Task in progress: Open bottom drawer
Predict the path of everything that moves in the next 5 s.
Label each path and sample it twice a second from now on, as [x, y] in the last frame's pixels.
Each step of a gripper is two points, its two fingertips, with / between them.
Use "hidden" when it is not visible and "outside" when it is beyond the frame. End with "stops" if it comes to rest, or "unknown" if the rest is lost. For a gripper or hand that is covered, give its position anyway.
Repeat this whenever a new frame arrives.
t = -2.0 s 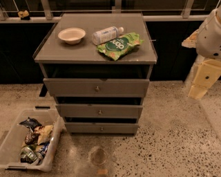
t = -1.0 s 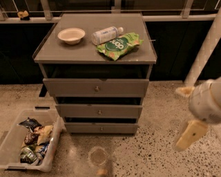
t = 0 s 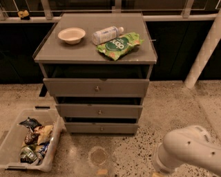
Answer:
robot gripper with yellow fingers: [154, 147]/[150, 176] [153, 153]/[150, 176] [154, 153]/[153, 176] [157, 145]/[157, 176] [156, 131]/[156, 168] [160, 131]/[158, 168] [171, 140]/[167, 174] [164, 145]/[166, 176] [162, 147]/[167, 176] [150, 138]/[162, 169] [146, 136]/[161, 168]

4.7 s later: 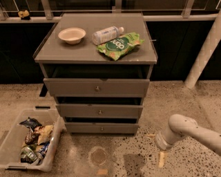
robot gripper with yellow fingers: [146, 136]/[161, 167] [146, 136]/[162, 168] [143, 141]/[159, 171] [138, 146]/[156, 174] [134, 152]/[152, 176] [135, 152]/[152, 176] [143, 154]/[160, 176] [148, 155]/[161, 176] [154, 156]/[162, 176] [146, 160]/[155, 176] [131, 164]/[142, 176]

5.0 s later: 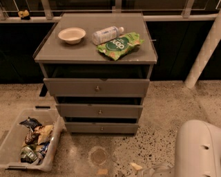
robot gripper with yellow fingers: [131, 164]/[142, 176] [131, 163]/[141, 176] [124, 158]/[136, 176] [119, 151]/[132, 176] [121, 146]/[131, 173] [122, 141]/[131, 171] [130, 140]/[135, 171] [132, 138]/[134, 169] [135, 137]/[134, 167] [137, 135]/[135, 165] [135, 132]/[133, 161]

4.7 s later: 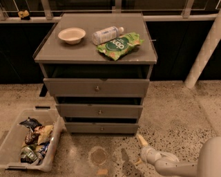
robot gripper with yellow fingers: [138, 135]/[135, 165] [133, 131]/[132, 159] [128, 127]/[129, 154] [130, 125]/[130, 152] [135, 120]/[132, 146] [137, 117]/[133, 142] [137, 119]/[133, 144] [137, 120]/[133, 145] [134, 122]/[129, 147] [133, 124]/[127, 148] [130, 123]/[125, 148]

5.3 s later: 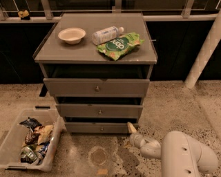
robot gripper with yellow fingers: [128, 122]/[124, 147] [128, 118]/[124, 140] [126, 117]/[121, 136] [125, 118]/[121, 133] [124, 120]/[121, 129] [123, 121]/[121, 129] stops

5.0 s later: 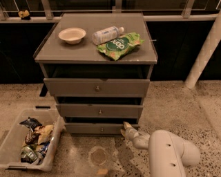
gray bottom drawer: [102, 126] [102, 126] [102, 127] [101, 128] [101, 128] [101, 128] [101, 129] [101, 130] [101, 130] [101, 132] [101, 132]
robot gripper with yellow fingers: [124, 122]/[121, 130] [124, 123]/[121, 131] [124, 123]/[121, 131] [123, 124]/[121, 132] [123, 125]/[121, 132] [123, 125]/[121, 132] [123, 125]/[121, 133] [123, 128]/[121, 135] [123, 129]/[121, 136] [122, 130]/[120, 138] [122, 131]/[120, 138]

